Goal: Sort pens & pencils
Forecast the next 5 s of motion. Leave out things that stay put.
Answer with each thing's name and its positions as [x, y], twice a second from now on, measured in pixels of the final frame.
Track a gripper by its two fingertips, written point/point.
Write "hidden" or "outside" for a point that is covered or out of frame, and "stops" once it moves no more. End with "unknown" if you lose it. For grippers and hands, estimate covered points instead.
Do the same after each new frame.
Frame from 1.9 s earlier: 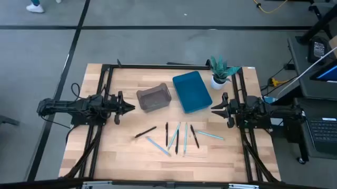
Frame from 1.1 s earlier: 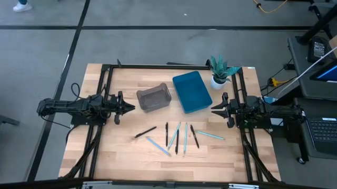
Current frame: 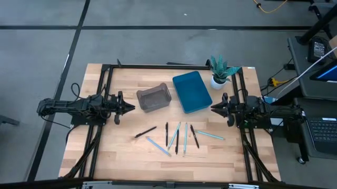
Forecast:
robot's left gripper: [136, 108]/[136, 109] [134, 104]/[134, 105] [132, 102]/[132, 103] [126, 101]/[125, 102] [135, 109]/[134, 111] [131, 112]/[132, 113] [132, 114]/[133, 115] stops
robot's right gripper: [211, 110]/[211, 108] [216, 96]/[215, 95] [221, 94]/[219, 93] [221, 96]/[219, 94] [194, 117]/[192, 115] [209, 114]/[211, 112] [215, 123]/[218, 122] [214, 137]/[217, 136] [214, 141]/[216, 139] [212, 138]/[213, 136] [212, 141]/[212, 138]

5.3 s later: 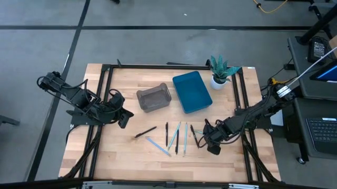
light blue pencil: [210, 135] [210, 135] [210, 135] [210, 135] [210, 135] [210, 135] [210, 135] [210, 134] [207, 124] [201, 108] [196, 96]
robot's right gripper: [212, 142]/[212, 139] [209, 138]/[210, 134] [210, 138]/[211, 134] [210, 138]/[211, 135] [210, 137]/[211, 136] [210, 138]/[210, 137] [210, 140]/[210, 140] [212, 137]/[212, 136] [206, 126]/[207, 125] [204, 110]/[204, 109] [196, 96]/[196, 96]

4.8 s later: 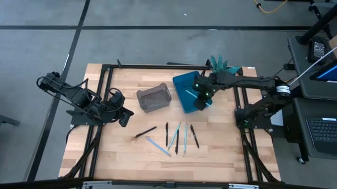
light blue pencil: [198, 98] [193, 93] [192, 91] [192, 92] [192, 93] [190, 96] [188, 99] stops
robot's left gripper: [133, 113]/[134, 113] [133, 112]/[134, 113] [133, 112]/[134, 113] [133, 112]/[133, 113] [133, 112]/[133, 113] [132, 112]/[133, 113] [132, 112]/[133, 113] [132, 112]/[133, 113] [129, 108]/[130, 109] [119, 95]/[120, 96] [120, 88]/[121, 90]
robot's right gripper: [199, 100]/[200, 99] [194, 96]/[194, 95] [192, 90]/[192, 89] [192, 93]/[192, 92] [192, 93]/[192, 93] [190, 95]/[192, 92] [190, 99]/[192, 96] [192, 121]/[193, 117] [188, 129]/[191, 127] [178, 132]/[183, 132] [184, 142]/[188, 143]

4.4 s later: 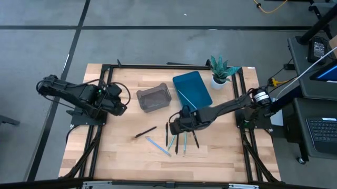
light blue pencil: [185, 139] [185, 139] [185, 139] [185, 139] [185, 139] [185, 139] [185, 139] [185, 139] [184, 139] [185, 136] [187, 129]
robot's left gripper: [119, 97]/[120, 98] [120, 89]/[121, 90] [119, 86]/[120, 88] stops
robot's right gripper: [179, 130]/[183, 129] [183, 142]/[187, 143] [184, 140]/[187, 140] [185, 142]/[188, 142] [185, 142]/[188, 142] [184, 144]/[187, 145] [184, 144]/[187, 144] [185, 144]/[186, 144] [183, 144]/[184, 144] [185, 141]/[186, 141] [188, 134]/[188, 134]

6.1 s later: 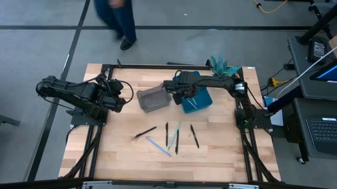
robot's right gripper: [192, 96]/[192, 96] [194, 94]/[195, 93] [194, 97]/[195, 97] [192, 97]/[193, 96] [191, 98]/[194, 96] [182, 107]/[185, 105] [177, 137]/[181, 136] [168, 146]/[171, 145] [169, 141]/[173, 141] [170, 139]/[173, 140] [171, 142]/[174, 143]

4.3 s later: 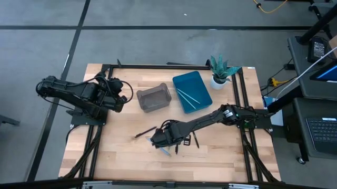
light blue pencil: [174, 136] [174, 136] [174, 136] [174, 136] [174, 136] [173, 136] [173, 136] [174, 133] [176, 127] [176, 123] [176, 113]
robot's right gripper: [170, 139]/[174, 139] [171, 140]/[174, 141] [171, 142]/[174, 143] [171, 143]/[174, 144] [170, 143]/[174, 144] [171, 143]/[172, 143] [169, 143]/[170, 143] [173, 139]/[174, 139] [176, 134]/[177, 134] [176, 129]/[176, 129] [174, 120]/[175, 120]

